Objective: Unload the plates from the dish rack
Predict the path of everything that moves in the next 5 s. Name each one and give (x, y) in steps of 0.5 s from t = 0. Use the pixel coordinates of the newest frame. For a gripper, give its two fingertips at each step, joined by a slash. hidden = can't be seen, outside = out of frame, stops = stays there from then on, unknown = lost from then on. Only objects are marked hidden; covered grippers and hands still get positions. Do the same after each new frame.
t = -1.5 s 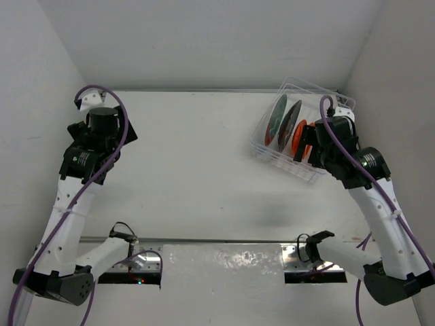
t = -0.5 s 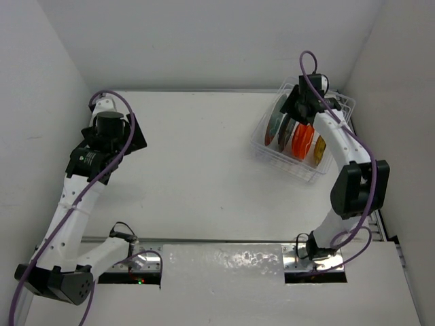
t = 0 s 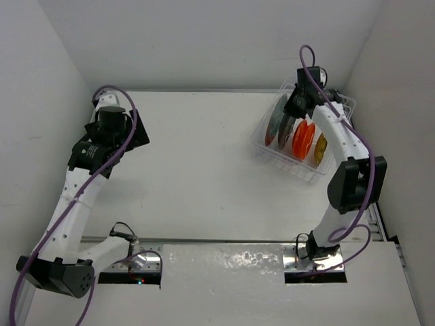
dark teal plate: (289, 125) hidden hidden (194, 134) (184, 136) (156, 133) (152, 122) stops
red and teal floral plate: (276, 120) (276, 120) (276, 120) (276, 120) (276, 120) (276, 120) (276, 120) (275, 120) (271, 117) (217, 108) hidden
robot's left gripper: (115, 143)/(142, 134) (127, 111)/(151, 97) (166, 107)/(178, 84) (166, 131)/(179, 111) (173, 130)/(173, 130) (135, 139)/(135, 139) (133, 135)/(141, 121) (116, 141)/(131, 124) (111, 115)/(127, 97) (153, 103)/(163, 84) (149, 132)/(162, 112)
robot's right gripper: (287, 111)/(288, 112) (292, 76)/(293, 76) (212, 145)/(212, 145) (198, 145)/(198, 144) (182, 148)/(187, 129) (246, 104)/(272, 99) (266, 95)/(286, 104) (269, 111)/(270, 112) (269, 106)/(269, 107) (214, 122)/(214, 122) (192, 154)/(192, 154)

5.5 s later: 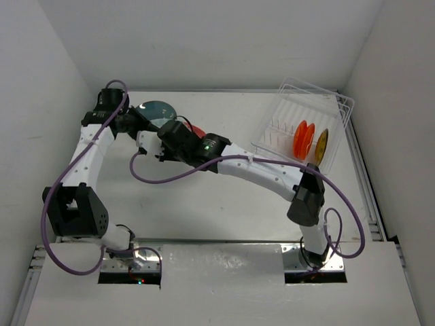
red and teal floral plate: (177, 132) (145, 117) (149, 116) (155, 116) (150, 121) (147, 125) stops
yellow patterned plate: (321, 147) (321, 147) (321, 147) (321, 147) (321, 147) (321, 147) (321, 147) (319, 140) (312, 110) hidden hidden
robot's left gripper: (161, 132)/(161, 131) (130, 120)/(130, 120) (134, 119)/(137, 112) (142, 129)/(153, 112) (138, 140)/(151, 124) (130, 145)/(145, 130) (120, 130)/(138, 114) (137, 121)/(156, 106) (159, 86)/(175, 67) (181, 123)/(199, 107) (195, 117)/(195, 117)
robot's right gripper: (175, 148)/(176, 143) (217, 122)/(241, 103) (245, 133)/(271, 117) (265, 132)/(291, 130) (297, 126)/(321, 134) (310, 128)/(331, 136) (314, 137)/(326, 143) (318, 138)/(319, 139) (289, 104)/(290, 104) (214, 131)/(214, 131) (201, 134)/(205, 127)

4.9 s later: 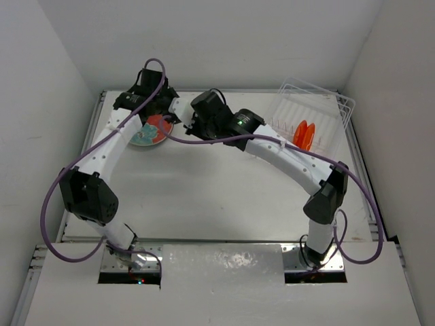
yellow patterned plate: hidden (208, 140) (209, 147) (210, 151) stops
orange plate: (307, 141) (307, 141) (307, 141) (307, 141) (311, 132) (286, 120) (232, 108) (228, 118) (207, 122) (203, 131) (207, 144)
robot's left gripper: (195, 116)/(196, 115) (194, 134)/(194, 133) (192, 147)/(203, 140) (177, 151)/(198, 143) (166, 138)/(190, 131) (185, 94)/(207, 81) (209, 126)/(224, 109) (196, 127)/(210, 109) (196, 121)/(204, 109) (199, 123)/(199, 123) (196, 143)/(199, 141)
robot's right gripper: (203, 130)/(203, 130) (257, 114)/(281, 112) (302, 120)/(316, 127) (302, 133)/(311, 138) (305, 136)/(305, 136) (297, 97)/(297, 97) (236, 122)/(236, 122) (231, 123)/(231, 123) (213, 134)/(213, 134) (213, 138)/(231, 121) (270, 108)/(293, 112)

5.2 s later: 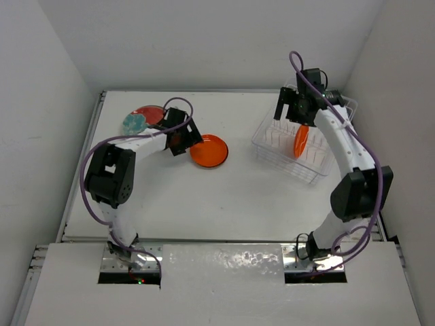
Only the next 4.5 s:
orange plate: (301, 139) (303, 136) (292, 129) (243, 119) (209, 128) (206, 135) (208, 146) (210, 151) stops
robot's left gripper: (188, 150)/(203, 142) (172, 145)/(194, 138) (167, 109)/(191, 101) (188, 99)/(206, 81) (199, 118)/(200, 117) (195, 130)/(195, 130) (192, 137)/(201, 132) (161, 124)/(184, 116) (99, 138)/(127, 126) (100, 158)/(127, 145)
robot's right gripper: (278, 118)/(301, 124) (297, 132)/(302, 134) (302, 123)/(302, 123) (237, 136)/(237, 136) (210, 138)/(211, 136) (226, 149)/(242, 128) (247, 141)/(268, 121) (281, 131)/(309, 128) (311, 141)/(343, 142) (317, 164)/(350, 164)

